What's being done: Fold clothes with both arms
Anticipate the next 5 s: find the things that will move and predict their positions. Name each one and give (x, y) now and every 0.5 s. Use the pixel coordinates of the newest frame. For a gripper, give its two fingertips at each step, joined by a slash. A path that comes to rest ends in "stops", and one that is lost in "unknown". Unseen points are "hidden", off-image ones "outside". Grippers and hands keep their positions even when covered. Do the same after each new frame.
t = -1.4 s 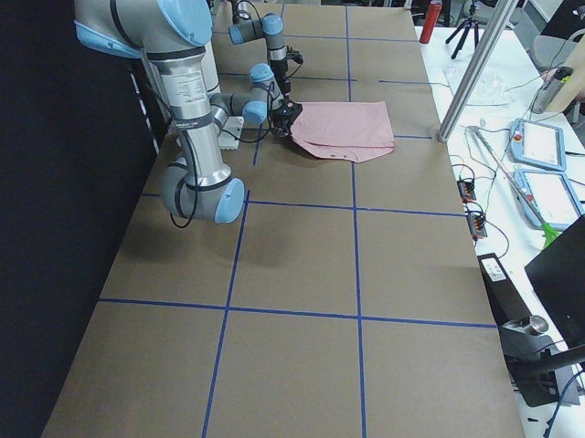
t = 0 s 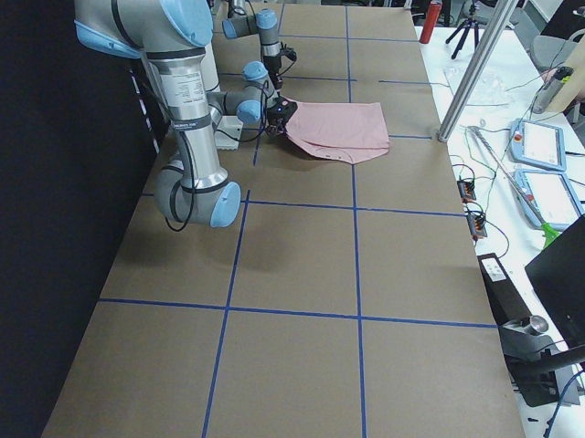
robot's left gripper: (278, 101)/(278, 101) (279, 83)/(279, 83) (324, 86)/(324, 86) (342, 88)/(343, 88) (349, 90)/(349, 90) (377, 96)/(378, 98) (377, 75)/(380, 81) (376, 23)/(373, 29) outside outside outside/(332, 6)
robot's right gripper: (288, 135)/(288, 136) (284, 123)/(284, 124) (328, 126)/(327, 127) (349, 128)/(348, 129) (356, 133)/(356, 134) (391, 140)/(385, 149) (403, 149)/(394, 167) (420, 204)/(417, 229) (402, 265)/(409, 297) (348, 282)/(352, 315) (337, 282)/(340, 315)

